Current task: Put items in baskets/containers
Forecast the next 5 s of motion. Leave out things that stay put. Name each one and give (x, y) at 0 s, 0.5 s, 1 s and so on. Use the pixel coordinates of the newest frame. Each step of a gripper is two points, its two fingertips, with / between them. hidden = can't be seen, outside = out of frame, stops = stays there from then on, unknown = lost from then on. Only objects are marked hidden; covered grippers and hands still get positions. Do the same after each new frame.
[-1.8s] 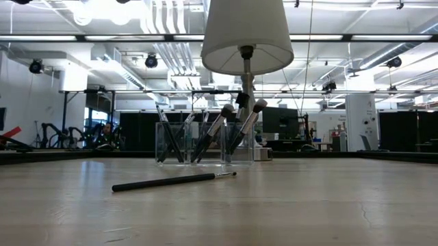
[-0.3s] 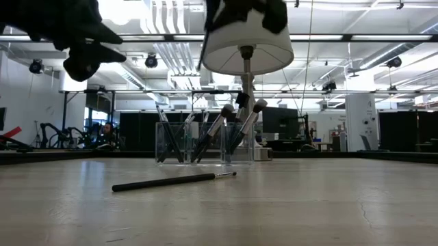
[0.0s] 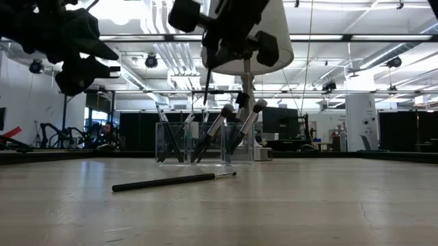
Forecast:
small thin makeup brush: (209, 74) (210, 95) (208, 118) (202, 133) (201, 137) stops
long black makeup brush: (174, 181) (174, 181) (174, 181) (174, 181) (174, 181) (174, 181) (174, 181) (208, 181) (200, 181) (204, 181) (204, 180)
robot's left gripper: (118, 74)/(117, 59) (116, 72)/(114, 56) (115, 72)/(114, 56) (115, 72)/(114, 56) (103, 88)/(100, 69) (90, 101)/(89, 77) (84, 137)/(88, 112) (91, 167)/(98, 144) (109, 139)/(114, 123) (128, 130)/(121, 131) (172, 136)/(161, 137)
robot's right gripper: (208, 66)/(210, 66) (208, 87)/(210, 87) (202, 100)/(207, 101) (178, 78)/(191, 83) (218, 108)/(228, 113) (222, 127)/(223, 127) (216, 159)/(217, 159) (234, 180)/(234, 180) (217, 154)/(218, 154) (204, 133)/(205, 133) (188, 136)/(189, 136)

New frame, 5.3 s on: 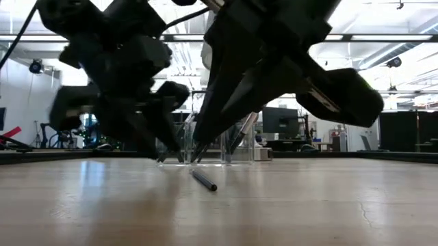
long black makeup brush: (203, 180) (196, 180) (216, 180) (221, 178) (218, 177) (215, 177) stops
robot's left gripper: (175, 149)/(157, 155) (205, 170)/(190, 178) (196, 178)/(179, 184) (171, 190)/(158, 191) (143, 200)/(134, 201) (147, 178)/(139, 177) (153, 111)/(155, 106) (154, 132)/(154, 132) (159, 150)/(159, 150) (155, 148)/(155, 148) (147, 166)/(147, 166)
robot's right gripper: (196, 138)/(197, 139) (184, 127)/(185, 127) (230, 146)/(231, 146) (248, 146)/(249, 146) (248, 146)/(249, 147) (249, 147)/(250, 147) (249, 146)/(250, 147) (250, 127)/(251, 127) (268, 117)/(269, 117) stops

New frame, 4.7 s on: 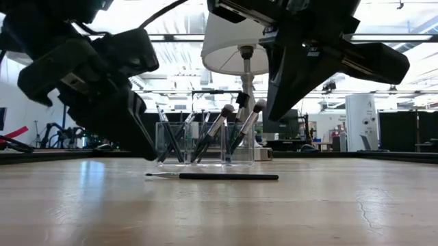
long black makeup brush: (212, 176) (214, 177) (215, 177) (214, 178) (214, 178) (217, 170) (219, 164) stops
robot's left gripper: (152, 156)/(152, 156) (148, 172)/(148, 172) (155, 157)/(155, 157) (159, 161)/(159, 161) (156, 164)/(156, 164) (154, 179)/(154, 179) stops
robot's right gripper: (271, 118)/(272, 119) (268, 119)/(268, 119) (265, 120)/(266, 120) (263, 120)/(264, 120) (263, 120)/(263, 120) (264, 121)/(264, 121) (263, 117)/(264, 117) (243, 104)/(253, 108) (262, 121)/(258, 121) (244, 148)/(243, 145) (246, 164)/(245, 160)

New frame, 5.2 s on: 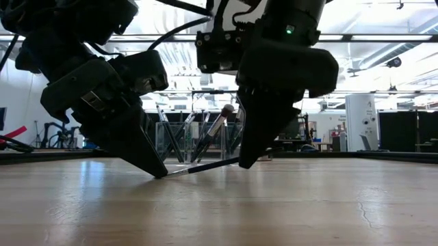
long black makeup brush: (219, 163) (225, 144) (250, 36) hidden hidden hidden hidden (181, 3) (166, 5) (173, 6) (176, 4)
robot's left gripper: (156, 181)/(156, 181) (169, 144)/(169, 144) (149, 17)/(149, 17) outside outside outside outside outside outside outside outside
robot's right gripper: (244, 165)/(244, 162) (246, 165)/(247, 165) (243, 45)/(244, 45) outside outside outside outside outside outside outside outside

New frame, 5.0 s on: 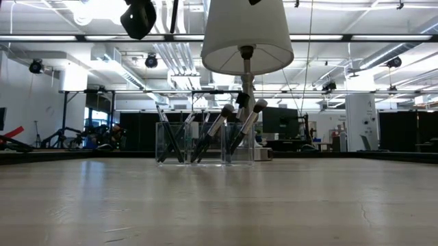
long black makeup brush: (176, 4) (177, 5) (178, 5) (179, 8) (185, 20) (207, 56) (208, 89) (206, 113) (200, 133) stops
robot's left gripper: outside outside outside outside (167, 48)/(169, 28) (132, 10)/outside (112, 23)/outside (96, 24)/outside (93, 22)/outside outside (81, 0)/outside
robot's right gripper: outside outside outside outside outside (203, 38)/(204, 38) (206, 67)/(207, 67) (211, 90)/(213, 91) (199, 82)/(210, 84) (164, 9)/(175, 16) outside

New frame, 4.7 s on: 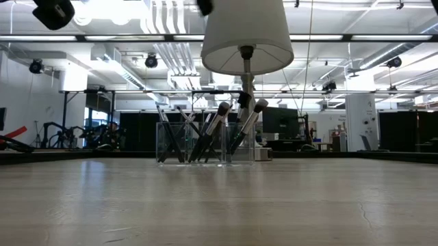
robot's left gripper: outside outside (54, 0)/outside (69, 14)/outside (77, 19)/outside stops
robot's right gripper: outside outside/(167, 4) (228, 4)/(232, 15) (265, 11)/(262, 24) (311, 24)/(306, 35) (318, 44)/(313, 53) (326, 60)/(321, 67) (326, 63)/(321, 70) (326, 48)/(321, 55) (337, 34)/(331, 40) (357, 45)/(350, 50)

